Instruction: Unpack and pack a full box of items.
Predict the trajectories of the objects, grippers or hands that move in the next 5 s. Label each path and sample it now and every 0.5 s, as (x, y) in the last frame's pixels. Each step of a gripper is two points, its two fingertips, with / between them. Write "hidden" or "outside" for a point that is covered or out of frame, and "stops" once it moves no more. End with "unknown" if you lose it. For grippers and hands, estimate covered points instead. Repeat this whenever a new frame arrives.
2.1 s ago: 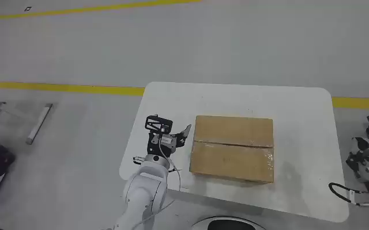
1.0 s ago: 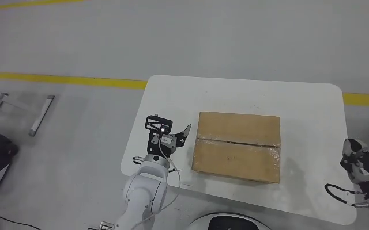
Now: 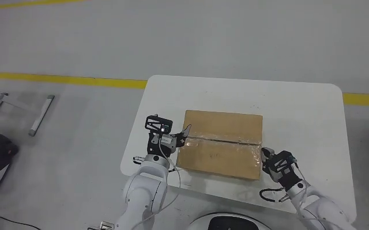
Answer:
robot's left gripper: (154, 117)/(192, 127) (154, 117)/(192, 127) (154, 117)/(192, 127) (154, 117)/(192, 127) (163, 110)/(203, 123) (190, 110)/(229, 127) (212, 115)/(250, 141) (241, 133)/(271, 168) (238, 132)/(266, 163) (233, 127)/(260, 155) (229, 126)/(253, 150)
robot's right gripper: (260, 149)/(260, 149) (295, 136)/(296, 136) (333, 141)/(333, 140) stops

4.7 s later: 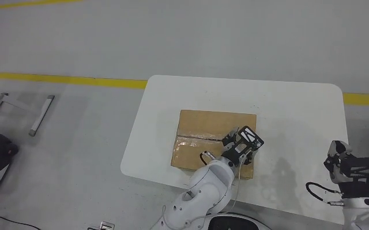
clear packing tape strip: (216, 140) (216, 140) (216, 140) (215, 140) (211, 139) (204, 138) (183, 134) (164, 132) (152, 133) (144, 133) hidden
robot's left gripper: (231, 126)/(258, 153) (226, 127)/(248, 148) (233, 128)/(257, 154) (232, 127)/(254, 149) (228, 132)/(243, 145) (232, 135)/(232, 135) (179, 116)/(179, 116) (134, 115)/(135, 115) (119, 117)/(119, 117) (94, 121)/(123, 122) (74, 129)/(117, 128)

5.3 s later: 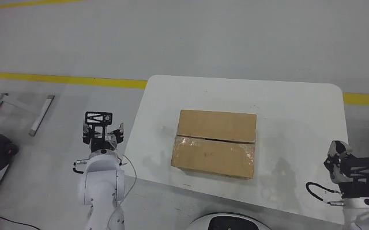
brown cardboard box: (214, 144) (214, 144) (214, 144) (214, 144) (216, 145) (222, 150) (230, 151) (232, 144) stops
robot's left gripper: (81, 125)/(125, 126) (176, 113)/(208, 137) (199, 120)/(219, 148) (199, 113)/(213, 140) (206, 112)/(217, 130) (220, 126)/(221, 126) (224, 112)/(232, 125) (212, 83)/(224, 111) (213, 84)/(226, 111) (198, 98)/(224, 125) (177, 119)/(207, 147)
robot's right gripper: (333, 141)/(333, 140) (333, 141)/(333, 140) (333, 141)/(333, 140) (333, 141)/(333, 140) (333, 141)/(333, 140) (333, 141)/(333, 140) (333, 141)/(333, 140) (333, 141)/(333, 140) (333, 141)/(333, 140) (326, 138)/(327, 138) (295, 154)/(295, 154)

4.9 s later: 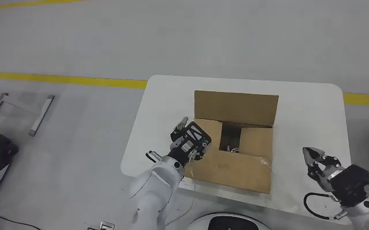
robot's left gripper: (181, 117)/(211, 146) (173, 119)/(202, 147) (173, 119)/(202, 147) (173, 119)/(202, 147) (173, 119)/(202, 147) (173, 119)/(202, 147) (173, 119)/(202, 147) (173, 119)/(202, 147) (173, 119)/(202, 147) (183, 117)/(211, 148) (200, 121)/(224, 158)
robot's right gripper: (303, 147)/(303, 147) (290, 161)/(291, 160) (278, 164)/(279, 164) (272, 169)/(272, 169) (272, 162)/(272, 161) (271, 154)/(273, 153) (267, 154)/(272, 152) (260, 164)/(264, 159) (263, 192)/(265, 173) (270, 211)/(269, 181) (268, 213)/(267, 189)

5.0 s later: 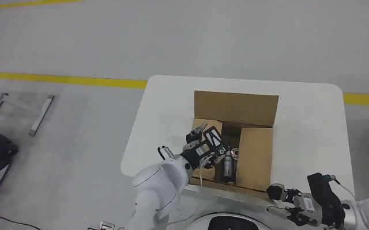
brown cardboard box: (232, 145) (232, 146) (231, 149) (229, 156) (228, 155) (230, 155) (230, 155) (230, 155) (230, 155) (225, 152) (249, 152)
round metal ring: (236, 154) (236, 154) (236, 154) (236, 154) (235, 152) (235, 152) (235, 152) hidden (235, 152) hidden (247, 152)
robot's left gripper: (200, 121)/(224, 158) (209, 137)/(228, 178) (211, 143)/(227, 186) (205, 142)/(222, 185) (198, 131)/(218, 170) (208, 128)/(229, 166) (209, 128)/(230, 167) (217, 136)/(235, 170) (204, 130)/(218, 161) (205, 136)/(210, 148) (219, 132)/(219, 133)
robot's right gripper: (268, 213)/(267, 189) (274, 214)/(272, 183) (286, 168)/(287, 161) (252, 203)/(252, 203) (255, 189)/(255, 188) (277, 167)/(277, 167) (299, 148)/(299, 148) (295, 149)/(295, 149) (290, 153)/(290, 153) (288, 154)/(288, 154) (292, 151)/(293, 150)

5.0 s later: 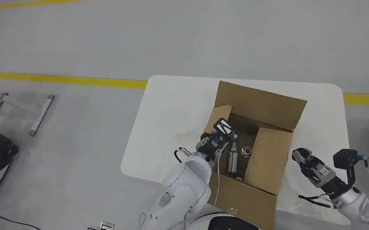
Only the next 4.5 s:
brown cardboard box: (249, 152) (258, 156) (255, 156) (250, 157) (248, 157) (245, 155) stops
clear plastic bottle: hidden (236, 156) (224, 154) (220, 155) (219, 155) (215, 155) stops
small white spray bottle: (233, 158) (248, 164) (244, 164) (246, 164) (245, 164) (237, 163) hidden (235, 163) hidden hidden
round metal ring: (247, 152) (257, 156) (256, 156) (254, 154) (252, 154) (248, 152) hidden hidden hidden hidden
robot's left gripper: (219, 132)/(219, 133) (217, 129)/(218, 129) (187, 121)/(212, 134) (165, 125)/(197, 145) (161, 130)/(193, 148) (185, 119)/(220, 148) (251, 130)/(284, 177) (260, 146)/(291, 184) (254, 142)/(287, 168) (242, 147)/(271, 154)
robot's right gripper: (292, 151)/(293, 150) (303, 140)/(303, 140) (310, 142)/(310, 142) (318, 147)/(318, 147) (296, 147)/(297, 147) (287, 142)/(287, 142) (302, 145)/(303, 145) (321, 144)/(321, 144) (319, 145)/(319, 145) (316, 147)/(316, 147)

